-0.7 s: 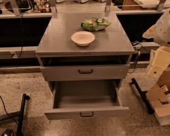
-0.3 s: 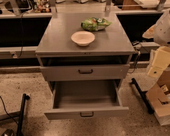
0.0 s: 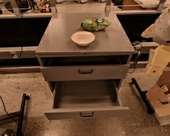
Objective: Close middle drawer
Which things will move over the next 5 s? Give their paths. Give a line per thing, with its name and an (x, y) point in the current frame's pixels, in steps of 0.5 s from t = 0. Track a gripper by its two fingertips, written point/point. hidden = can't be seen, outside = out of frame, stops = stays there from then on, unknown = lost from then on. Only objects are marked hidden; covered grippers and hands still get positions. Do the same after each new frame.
robot gripper: (141, 35)/(147, 78) (127, 56)/(130, 95) (119, 69)/(122, 107) (114, 78)/(117, 115) (109, 87)/(113, 124) (107, 88)/(110, 124) (104, 93)/(108, 127) (101, 99)/(106, 131) (98, 106)/(104, 135) (101, 118)/(103, 135) (102, 122)/(102, 130)

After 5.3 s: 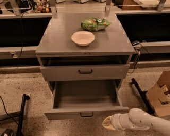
gray drawer with black handle: (86, 100) (86, 100) (86, 100) (86, 100) (86, 99) (86, 95) (86, 92) (86, 89) (86, 88) (85, 87) (85, 87)
robot gripper: (102, 123)/(103, 125) (101, 120)/(101, 122) (99, 120)/(100, 122) (98, 118)/(99, 120) (98, 113)/(99, 115) (99, 108)/(99, 110) (99, 101)/(99, 103) (100, 97)/(100, 99) (101, 95)/(101, 97) (101, 93)/(102, 94) (100, 95)/(101, 97)

